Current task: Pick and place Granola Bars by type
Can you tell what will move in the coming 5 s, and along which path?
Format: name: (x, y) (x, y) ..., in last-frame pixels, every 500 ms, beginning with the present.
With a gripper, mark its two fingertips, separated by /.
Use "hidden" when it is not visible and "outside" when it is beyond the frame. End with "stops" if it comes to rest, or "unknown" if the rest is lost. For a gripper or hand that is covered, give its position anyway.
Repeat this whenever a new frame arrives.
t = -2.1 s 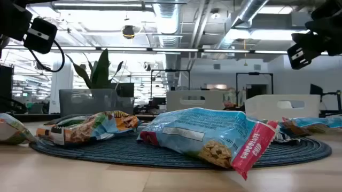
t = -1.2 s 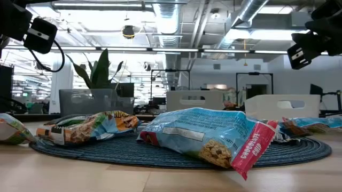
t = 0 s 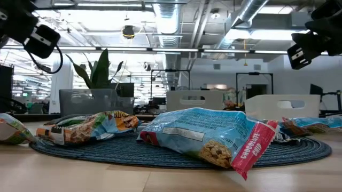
green granola bar: (87, 123) (87, 123) (87, 123) (87, 123) (87, 123) (88, 123) (98, 116) (114, 79) (116, 54) (96, 83) (85, 116)
blue chocolate chip granola bar: (208, 139) (208, 139) (208, 139) (208, 139) (208, 139) (209, 139) (218, 139) (222, 140) stops
robot's left gripper: outside (76, 29)/(69, 12) (91, 55)/(92, 44) (95, 98)/(100, 88) (90, 113)/(95, 104) (85, 132)/(88, 127) (83, 129)/(84, 128) (132, 75)/(133, 74) (102, 50)/(103, 50) (101, 67)/(102, 66) (102, 66)/(108, 63)

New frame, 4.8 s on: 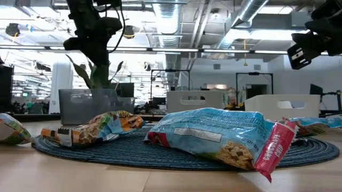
green and white granola bar: (9, 130) (9, 130) (9, 130) (9, 130) (8, 130) (5, 130) (18, 120) (70, 69) (97, 51) (104, 79) (104, 106)
robot's left gripper: (100, 67)/(104, 65) (122, 47)/(125, 38) (79, 20)/(67, 3) (34, 83)/(10, 72) (25, 115)/outside outside outside (76, 67)/(74, 65) (108, 46)/(110, 45) (108, 55)/(112, 53) (123, 43)/(126, 34)

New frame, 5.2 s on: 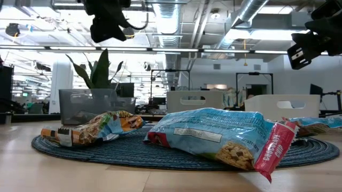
orange Nature Valley granola bar: (95, 129) (95, 129) (95, 129) (95, 124) (95, 115) (110, 65) (115, 75) (116, 103) (112, 108) stops
robot's left gripper: (126, 39)/(127, 28) (116, 93)/(127, 81) (111, 99)/(125, 86) (103, 135)/(119, 126) (111, 128)/(113, 126) (125, 57)/(126, 56) (106, 55)/(108, 54) (108, 55)/(115, 52) (152, 27)/(154, 18) (178, 56)/(178, 49) (194, 56)/(194, 49)

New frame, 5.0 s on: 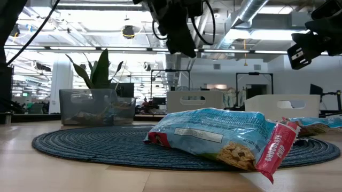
blue and brown granola bar: (277, 127) (277, 127) (277, 127) (277, 127) (277, 127) (277, 127) (277, 127) (277, 127) (260, 124) (208, 69) (160, 39)
blue chocolate chip granola bar: (223, 140) (223, 140) (223, 140) (223, 140) (223, 140) (223, 140) (223, 140) (223, 140) (209, 139) stops
round blue woven placemat: (186, 147) (186, 147) (186, 147) (186, 147) (186, 147) (186, 147) (186, 147) (186, 147) (172, 148) stops
robot's left gripper: (194, 56)/(194, 49) (181, 52)/(184, 43) (155, 26)/(157, 17) (124, 23)/(125, 19) (123, 23)/(124, 16) (123, 29)/(123, 22) (123, 29)/(123, 22) (123, 28)/(123, 22) (123, 28)/(124, 21) (124, 26)/(125, 19) (108, 16)/(109, 10)
robot's right gripper: (304, 29)/(292, 37) (300, 17)/(288, 27) (290, 8)/(281, 20) (262, 20)/(257, 29) (237, 26)/(236, 36) (255, 79)/(259, 87) (257, 108)/(263, 115) (252, 123)/(261, 131) (241, 119)/(242, 120) (187, 57)/(187, 57) (153, 37)/(153, 37)

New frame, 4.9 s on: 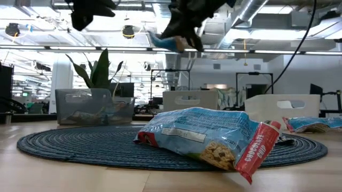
blue and brown granola bar: (166, 43) (135, 25) (129, 18) (124, 14) (128, 16) (133, 18) (134, 17) (123, 36) (103, 79) (91, 105) (88, 109)
robot's left gripper: (116, 16)/(116, 9) (102, 27)/(104, 22) (118, 8)/(120, 2) (127, 8)/(128, 1) (122, 19)/(124, 13) (122, 22)/(127, 10) (125, 16)/(125, 15) (116, 32)/(116, 32) (105, 49)/(106, 48) (112, 48)/(116, 43) (137, 16)/(137, 5)
robot's right gripper: (160, 39)/(160, 39) (131, 19)/(131, 19) (130, 14)/(130, 14) (129, 12)/(129, 12) (129, 13)/(129, 13) (129, 13)/(129, 13) (129, 13)/(129, 13) (138, 5)/(139, 8) outside outside (266, 25)/(263, 34)

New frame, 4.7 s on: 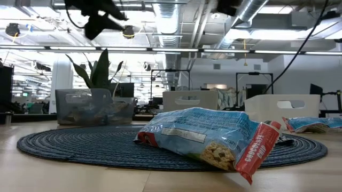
robot's left gripper: (125, 29)/(127, 21) (149, 2)/outside outside stops
robot's right gripper: (223, 2)/(221, 12) (293, 54)/(291, 60) (312, 102)/(309, 104) (309, 113)/(306, 114) (318, 133)/(315, 131) (295, 109)/(295, 109) (303, 89)/(303, 89) (309, 96)/(306, 94) (307, 119)/(304, 111) (298, 131)/(295, 122) (301, 130)/(300, 128)

